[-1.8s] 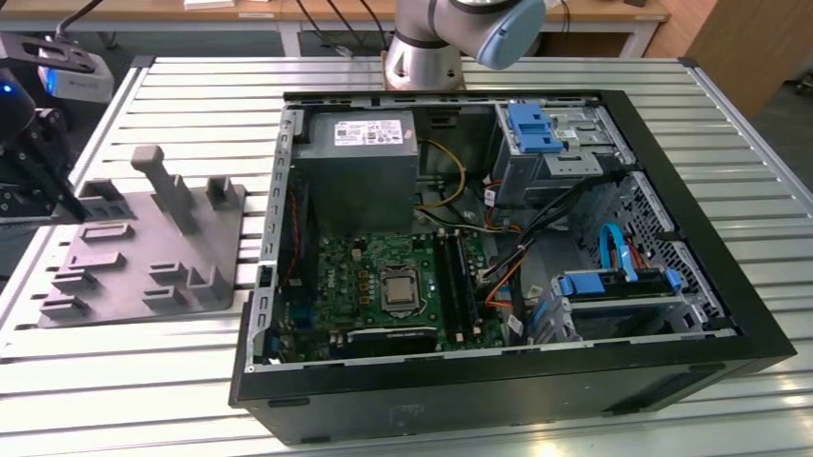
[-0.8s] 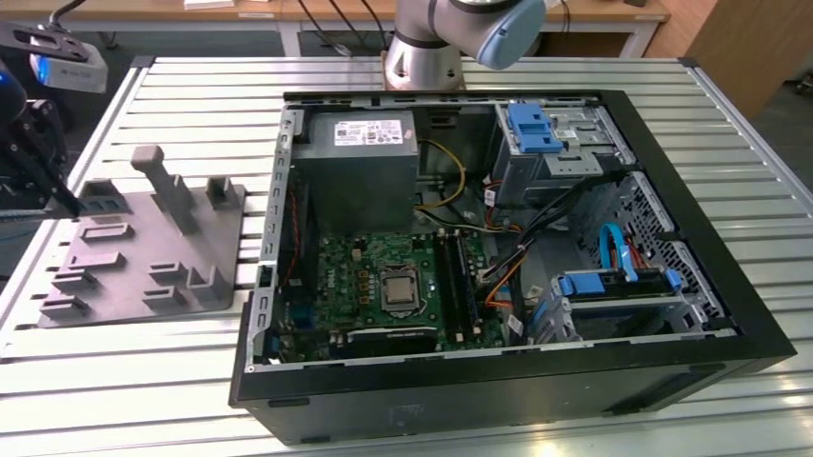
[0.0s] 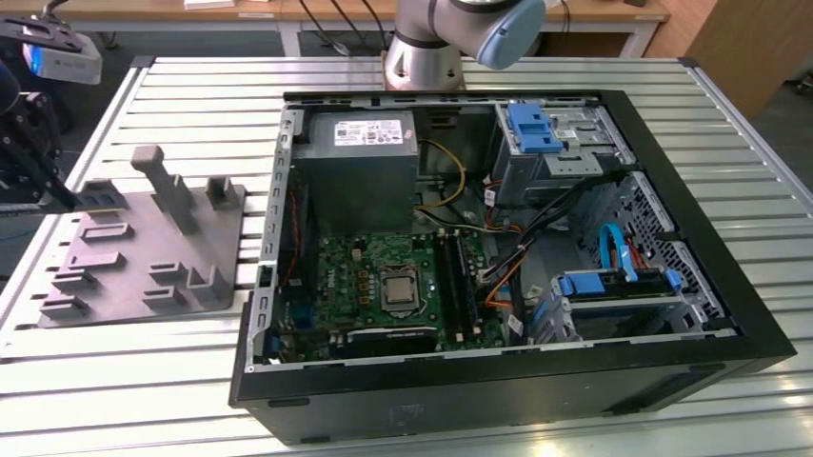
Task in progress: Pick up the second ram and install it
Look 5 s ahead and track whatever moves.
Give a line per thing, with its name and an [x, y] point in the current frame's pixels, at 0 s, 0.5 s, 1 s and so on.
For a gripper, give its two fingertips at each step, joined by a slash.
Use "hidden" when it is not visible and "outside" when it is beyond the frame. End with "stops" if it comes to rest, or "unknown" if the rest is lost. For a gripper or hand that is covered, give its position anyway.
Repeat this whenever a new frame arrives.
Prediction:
blue RAM stick: [61, 201] [60, 197] [59, 194] [57, 191] [56, 189] [54, 186] [53, 183] [52, 180] [51, 176] [50, 173] [49, 169]
gripper: [70, 216]/[69, 219] [67, 212]/[66, 215] [64, 209]/[62, 212] [61, 206]/[59, 209] [58, 203]/[57, 206] [56, 201]/[54, 204] [53, 198]/[51, 201] [50, 195]/[49, 198] [47, 192]/[46, 195] [45, 190]/[43, 193] [42, 187]/[40, 190]

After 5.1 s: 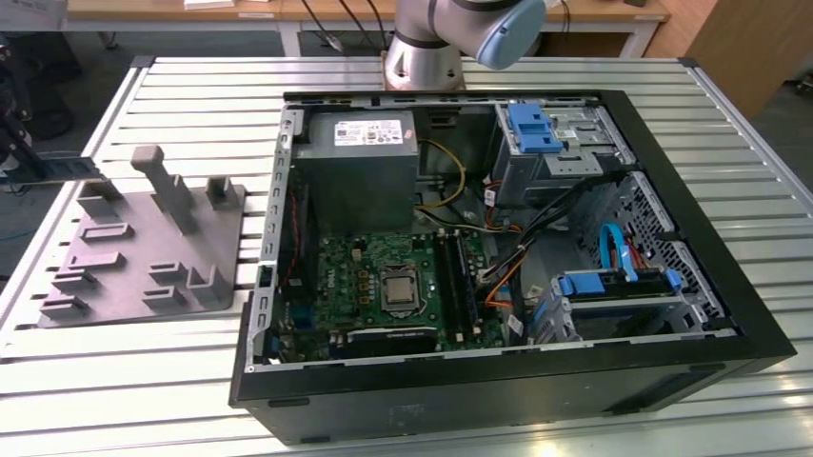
blue RAM stick: [48, 169] [47, 167] [46, 164] [46, 161] [45, 158] [44, 156] [43, 153] [42, 150] [40, 148] stops
gripper: [41, 186]/[40, 189] [39, 183]/[37, 187] [36, 181]/[35, 184] [34, 178]/[32, 181] [31, 176]/[30, 179] [29, 174]/[27, 177] [27, 172]/[25, 175] [25, 169]/[23, 173] [23, 167]/[21, 171] stops

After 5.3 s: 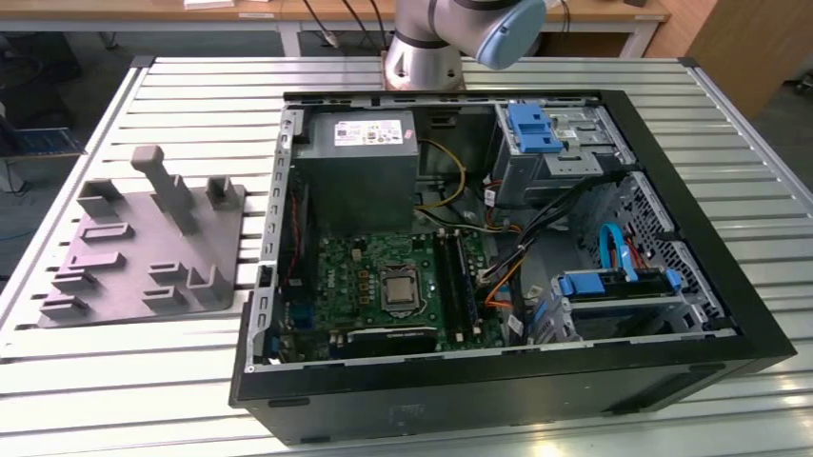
blue RAM stick: [38, 141] [37, 139] [35, 135] [34, 131] [33, 127] [32, 123] [31, 120] [30, 118] [34, 118] [43, 118] [55, 119]
gripper: [17, 162]/[16, 165] [15, 159]/[13, 163] [12, 156]/[10, 160] [8, 153]/[7, 156] [5, 149]/[3, 152] [1, 145]/outside outside outside outside [24, 139]/[22, 142] [53, 138]/[51, 142]

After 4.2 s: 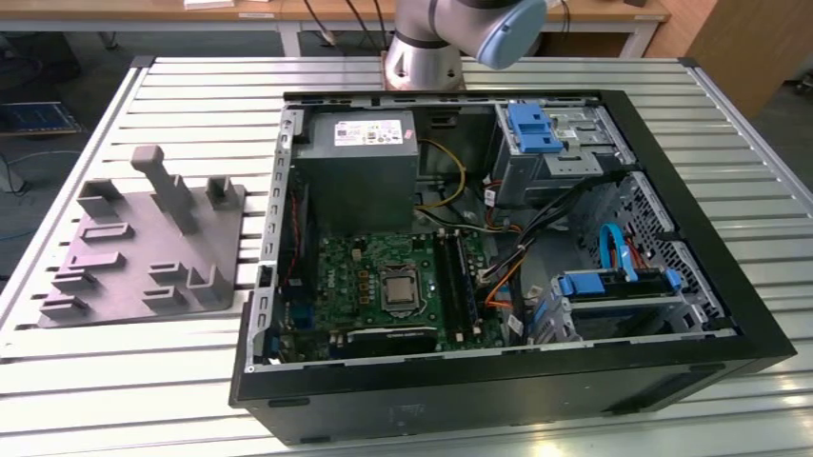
blue RAM stick: [36, 118] [48, 119] [60, 119] [73, 119] [86, 119] [109, 119] [130, 119] [153, 119] [176, 118] [199, 118] [220, 118]
gripper: [8, 139]/[6, 143] [36, 139]/[34, 142] [64, 138]/[62, 142] [91, 138]/[89, 141] [113, 137]/[112, 140] [135, 137]/[133, 140] [156, 136]/[155, 139] [177, 135]/[176, 139] [200, 135]/[199, 138] [220, 134]/[220, 138] [240, 134]/[239, 137]

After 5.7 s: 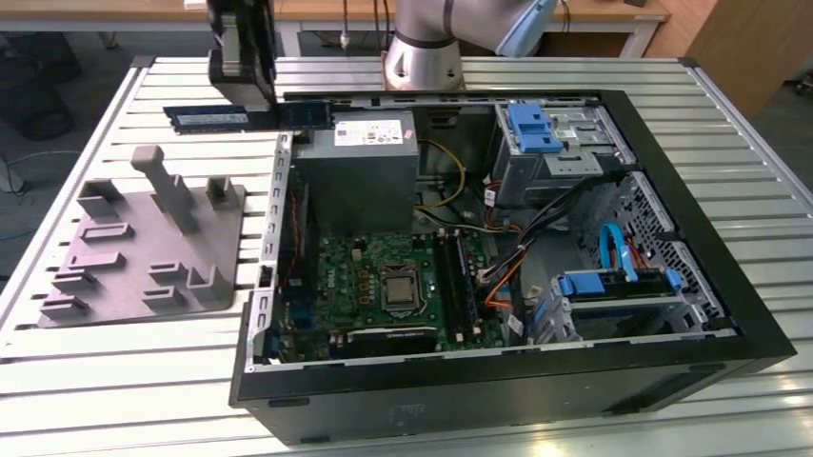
blue RAM stick: [249, 118] [270, 117] [290, 117] [309, 117] [327, 117] [345, 117] [364, 117] [382, 117] [398, 116] [413, 116] [429, 116]
gripper: [268, 133]/[267, 136] [287, 133]/[287, 136] [306, 132]/[306, 135] [324, 132]/[324, 135] [342, 131]/[342, 134] [359, 131]/[359, 134] [376, 131]/[376, 134] [393, 130]/[393, 133] [409, 130]/[410, 133] [425, 130]/[426, 133] [439, 129]/[440, 132]

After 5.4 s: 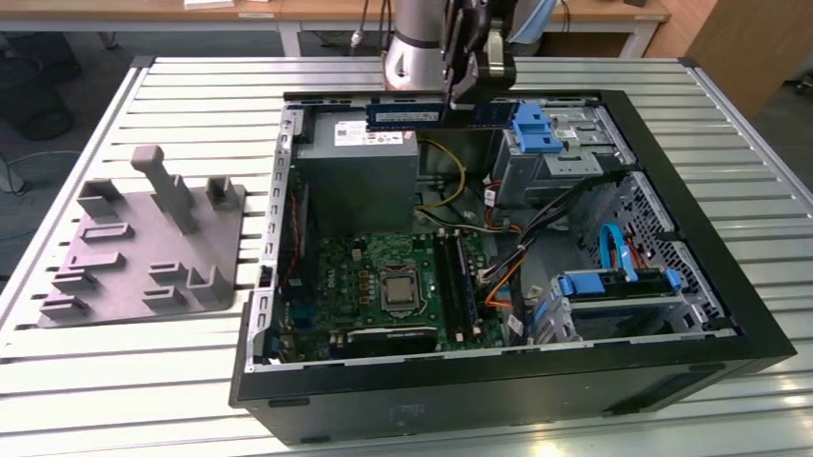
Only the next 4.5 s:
blue RAM stick: [442, 116] [457, 116] [471, 116] [487, 116] [499, 116] [511, 116] [521, 118] [529, 121] [537, 123] [544, 126]
gripper: [451, 129]/[452, 132] [464, 129]/[465, 132] [479, 129]/[480, 132] [494, 129]/[495, 132] [508, 129]/[509, 132] [520, 129]/[521, 131] [533, 129]/[534, 131] [547, 129]/[548, 132] [558, 131]/[559, 134] [546, 137]/[547, 140]

